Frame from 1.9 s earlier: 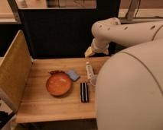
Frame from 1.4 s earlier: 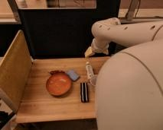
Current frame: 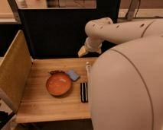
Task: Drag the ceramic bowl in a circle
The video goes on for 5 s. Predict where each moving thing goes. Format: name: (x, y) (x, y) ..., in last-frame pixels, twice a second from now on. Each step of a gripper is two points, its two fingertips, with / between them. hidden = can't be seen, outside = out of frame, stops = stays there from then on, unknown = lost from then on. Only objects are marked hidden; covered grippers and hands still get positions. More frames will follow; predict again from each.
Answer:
orange ceramic bowl: (59, 84) (59, 84) (59, 84) (59, 84) (59, 84) (59, 84) (59, 84) (59, 84) (59, 84) (59, 85) (67, 89)
robot's right gripper: (81, 57)/(98, 53) (75, 59)/(91, 56) (72, 61)/(89, 57) (70, 67)/(85, 61) (61, 77)/(75, 69) (60, 81)/(74, 73) (62, 81)/(75, 74) (64, 85)/(77, 79) (65, 90)/(77, 85) (68, 89)/(72, 87) (76, 85)/(79, 84)

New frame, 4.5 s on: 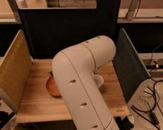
orange ceramic bowl: (59, 85) (67, 89) (62, 89) (58, 89) (59, 93) hidden hidden (59, 88) (65, 89) (72, 86) (69, 82)
robot's right gripper: (68, 89)/(72, 87) (76, 85)/(79, 84) (76, 82)/(78, 81) (66, 79)/(68, 78) (69, 85)/(71, 84) (79, 84)/(81, 83) (75, 78)/(77, 77) (68, 80)/(71, 78) (74, 84)/(76, 82) (82, 82)/(85, 81) (76, 76)/(78, 75)

